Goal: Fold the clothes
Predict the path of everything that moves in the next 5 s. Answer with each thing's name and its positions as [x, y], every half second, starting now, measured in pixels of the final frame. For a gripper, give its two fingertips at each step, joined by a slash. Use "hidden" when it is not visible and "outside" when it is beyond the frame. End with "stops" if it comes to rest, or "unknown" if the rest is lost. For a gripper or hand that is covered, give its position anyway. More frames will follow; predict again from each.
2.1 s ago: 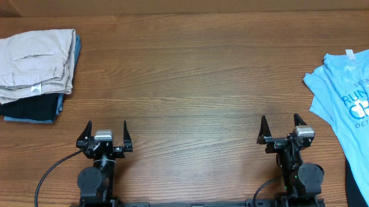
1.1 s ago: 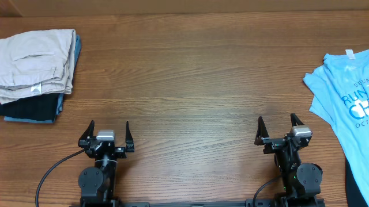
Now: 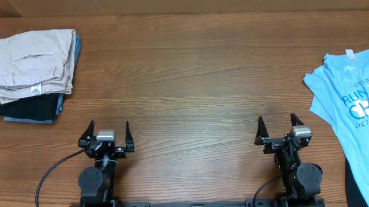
light blue t-shirt: [349, 102] [349, 102] [349, 102] [349, 102] [349, 102] [349, 102] [349, 102] [352, 101] [345, 92] [307, 87] [252, 103]
robot's right gripper: [258, 118]/[289, 114] [259, 117]/[290, 113] [288, 116]/[323, 119] [306, 58]/[351, 65] [310, 51]/[334, 60] [304, 68]/[317, 77] [302, 74]/[315, 84] [311, 80]/[311, 80] [350, 32]/[350, 32] [234, 19]/[234, 19] [133, 68]/[133, 68]

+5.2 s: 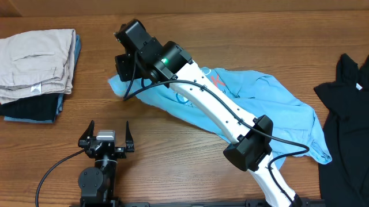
light blue t-shirt: [229, 109] [225, 109] [225, 109] [225, 109] [225, 109] [225, 109] [225, 108] [225, 108] [225, 108] [203, 87] [182, 67]
robot's left gripper: [94, 121]/[126, 122] [94, 121]/[126, 122] [95, 122]/[126, 121] [98, 123]/[127, 120] [98, 123]/[127, 120] [101, 125]/[129, 121] [117, 109]/[143, 104] [112, 115]/[129, 110] [118, 117]/[124, 115] [113, 78]/[114, 78] [61, 2]/[61, 2]
robot's right gripper: [124, 71]/[126, 70] [199, 58]/[224, 60] [256, 88]/[285, 97] [256, 152]/[273, 166] [261, 164]/[272, 179] [269, 168]/[269, 168] [264, 158]/[264, 158] [263, 157]/[264, 159] [263, 157]/[264, 159] [277, 119]/[277, 119] [311, 44]/[311, 44]

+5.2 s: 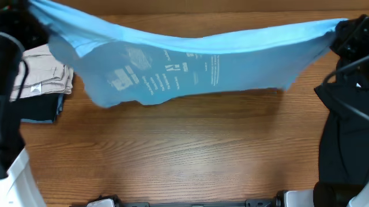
light blue t-shirt: [173, 59] [187, 89] [182, 146] [182, 93] [183, 102] [184, 110] [188, 91] stops
robot's left gripper: outside outside outside outside outside [31, 19]/[31, 19] [101, 7]/[101, 7] [118, 15]/[118, 15] [105, 17]/[129, 10] [92, 43]/[126, 34] [92, 41]/[127, 33]
robot's right gripper: [334, 26]/[334, 26] [368, 41]/[368, 42] outside outside outside [348, 51]/[348, 51] [293, 29]/[293, 29] [275, 20]/[278, 22] [260, 35]/[280, 40] [276, 60]/[289, 66] [274, 87]/[274, 87]

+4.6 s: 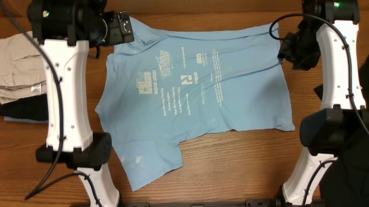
robot's left gripper: [92, 41]/[127, 33] [92, 41]/[127, 33] [92, 41]/[127, 33] [92, 41]/[127, 33] [92, 40]/[127, 33] [92, 41]/[127, 33] [92, 41]/[127, 33] [92, 41]/[127, 33] [92, 41]/[127, 33] [103, 21]/[134, 15] [137, 59]/[139, 58]
robot's right gripper: [279, 63]/[291, 68] [273, 87]/[273, 87] [274, 116]/[274, 116] [272, 92]/[272, 92] [258, 75]/[281, 84] [248, 59]/[248, 59] [197, 57]/[197, 57] [204, 76]/[204, 76] [229, 51]/[229, 51] [251, 49]/[251, 49] [249, 57]/[249, 57]

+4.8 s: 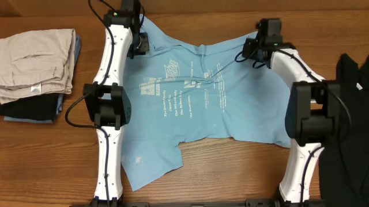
robot's left gripper: [136, 53]/[141, 52] [118, 70]/[118, 70] [117, 73]/[117, 73] [129, 70]/[129, 70] stops
robot's right gripper: [249, 51]/[249, 51] [257, 63]/[257, 63] [263, 69]/[263, 69] [221, 62]/[221, 62] [216, 68]/[217, 68] [215, 39]/[215, 39] [236, 49]/[236, 49] [238, 50]/[238, 50] [235, 21]/[235, 21] [269, 48]/[269, 48] [255, 42]/[256, 42]

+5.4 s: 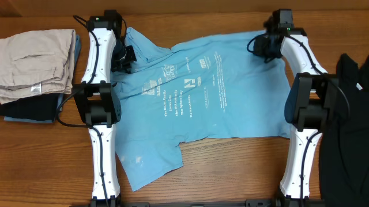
robot's left gripper: [129, 71]/[129, 71] [128, 71]/[128, 71] [127, 72]/[129, 71] [127, 72]/[128, 71] [127, 72]/[128, 71] [127, 72]/[128, 71] [116, 56]/[123, 54] [93, 64]/[114, 50] stops
robot's right gripper: [261, 56]/[261, 56] [270, 57]/[272, 57] [263, 47]/[268, 50] [262, 51]/[264, 53] [261, 42]/[261, 42] [260, 31]/[262, 33] [248, 18]/[260, 22] [162, 44]/[168, 36] [151, 62]/[155, 53] stops

